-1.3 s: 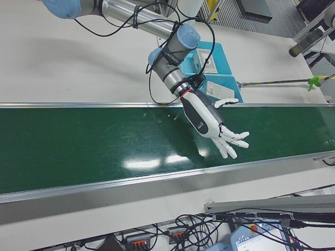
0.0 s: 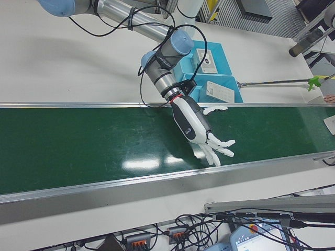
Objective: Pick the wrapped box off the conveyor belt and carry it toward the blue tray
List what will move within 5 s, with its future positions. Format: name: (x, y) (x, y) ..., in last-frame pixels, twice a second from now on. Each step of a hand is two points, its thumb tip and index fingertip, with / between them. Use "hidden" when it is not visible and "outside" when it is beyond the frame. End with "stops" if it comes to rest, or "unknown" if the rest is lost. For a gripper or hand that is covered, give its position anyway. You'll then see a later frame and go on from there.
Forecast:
white wrapped box: (334, 124) (330, 123) (327, 122) (323, 121) (318, 121) (310, 121) (302, 121) (294, 122) (284, 122) (274, 122) (265, 123)

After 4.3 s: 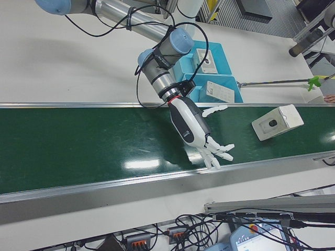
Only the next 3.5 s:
white wrapped box: (277, 122) (268, 123) (257, 123) (242, 123) (231, 122) (230, 113) (234, 92) (239, 70)
white five-fingered robot hand: (227, 107)/(234, 145) (228, 106)/(235, 144) (228, 105)/(235, 143) (228, 105)/(235, 142) (226, 105)/(234, 141) (224, 98)/(235, 130) (225, 81)/(238, 107) (225, 63)/(241, 84)

